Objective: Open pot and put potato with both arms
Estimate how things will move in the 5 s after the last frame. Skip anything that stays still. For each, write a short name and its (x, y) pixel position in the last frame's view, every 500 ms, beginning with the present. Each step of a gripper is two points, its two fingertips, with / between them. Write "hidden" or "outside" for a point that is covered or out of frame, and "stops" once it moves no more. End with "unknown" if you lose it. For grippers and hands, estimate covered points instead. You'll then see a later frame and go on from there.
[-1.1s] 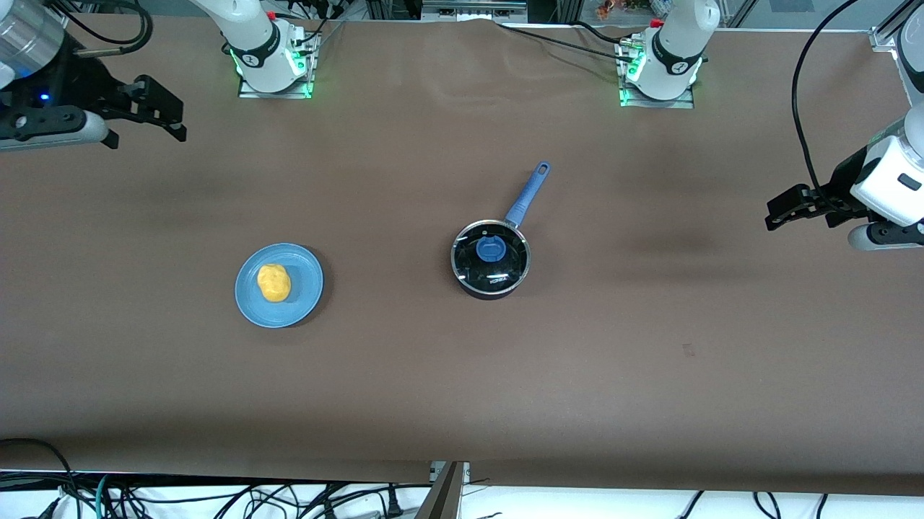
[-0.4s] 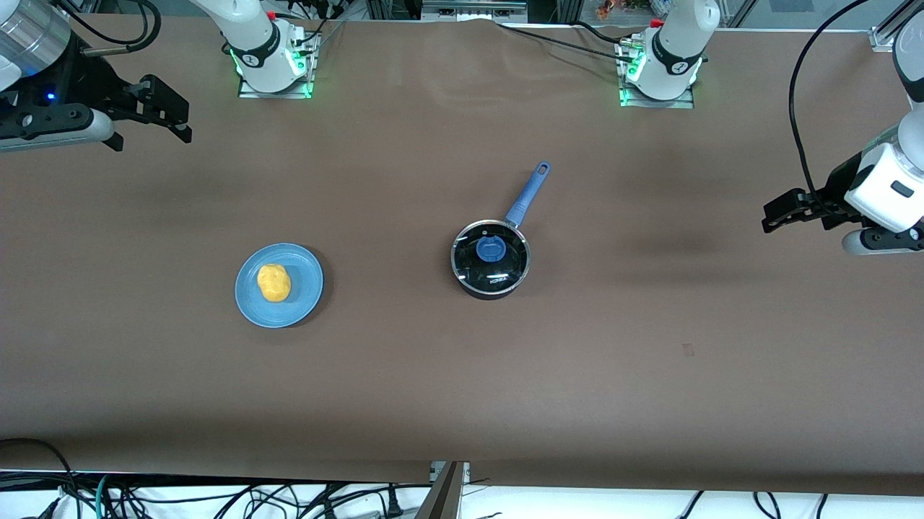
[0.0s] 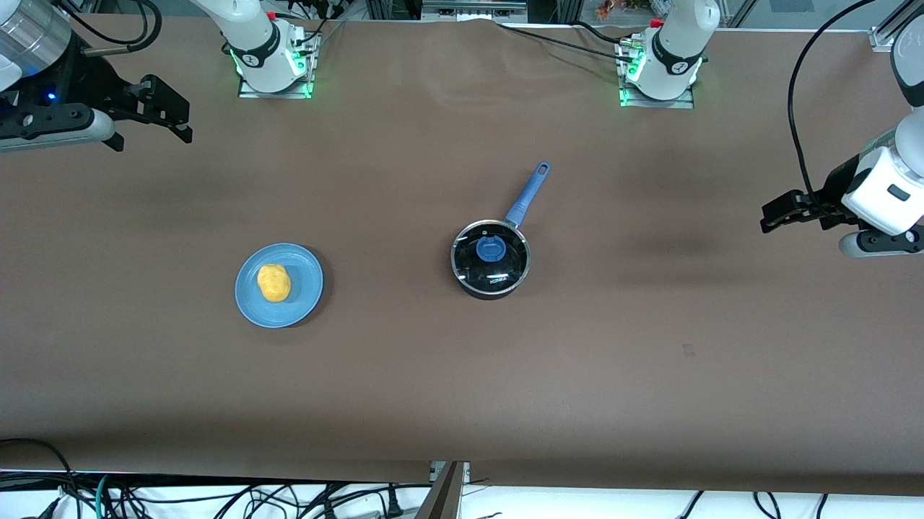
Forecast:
glass lid with blue knob: (491, 257) (491, 257) (491, 257) (491, 257) (491, 257) (491, 257) (491, 257) (491, 257) (499, 260) (563, 276) (685, 302)
robot's left gripper: (764, 227)/(819, 224) (718, 227)/(771, 226) (580, 236)/(629, 233) (487, 245)/(530, 243) (474, 249)/(514, 248) (467, 244)/(507, 244) (470, 249)/(505, 251) (474, 251)/(502, 252) (480, 250)/(510, 251) (536, 264)/(568, 266) (685, 302)/(719, 305)
robot's right gripper: (124, 145)/(186, 138) (122, 145)/(184, 138) (120, 146)/(182, 139) (120, 146)/(182, 139) (120, 146)/(182, 139) (120, 147)/(182, 141) (105, 151)/(166, 146) (105, 151)/(167, 146) (117, 154)/(178, 149) (160, 185)/(214, 180) (208, 252)/(254, 242)

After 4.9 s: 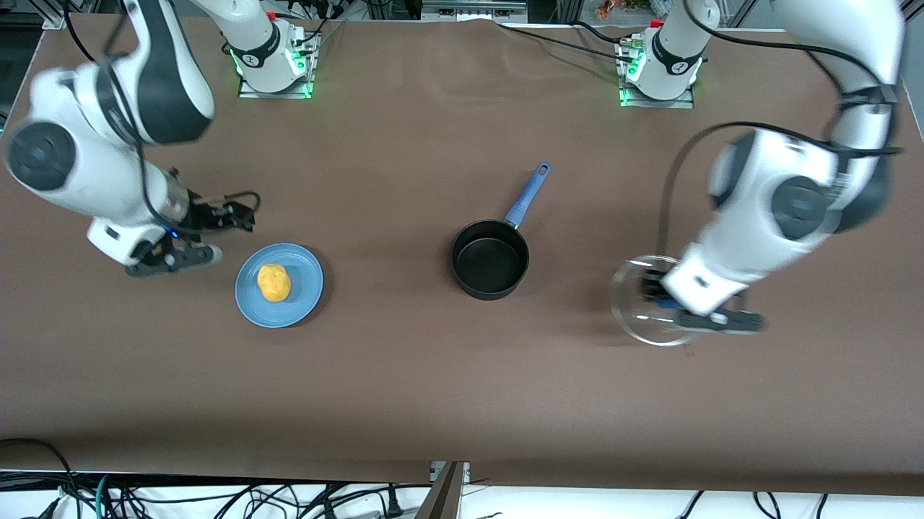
glass lid with blue knob: (658, 300) (746, 305) (752, 298) (739, 292) (732, 287) stops
yellow potato: (274, 283) (274, 283) (274, 283) (276, 283) (276, 283) (276, 285) (300, 283) (399, 266) (453, 257) (467, 256) (480, 255)
robot's left gripper: (647, 296)/(681, 298) (742, 303)/(774, 307) (745, 295)/(773, 299) (734, 289)/(760, 292) (726, 284)/(752, 287) (725, 286)/(756, 290) (755, 287)/(797, 292) (771, 267)/(820, 270) (801, 214)/(857, 218) (783, 202)/(838, 202) (773, 206)/(827, 206)
robot's right gripper: (200, 238)/(247, 229) (229, 280)/(271, 266) (242, 291)/(279, 274) (252, 291)/(288, 274) (255, 291)/(289, 274) (261, 291)/(285, 279) (282, 282)/(308, 270) (377, 256)/(405, 250) (469, 250)/(496, 250) (455, 258)/(496, 260) (321, 252)/(370, 253)

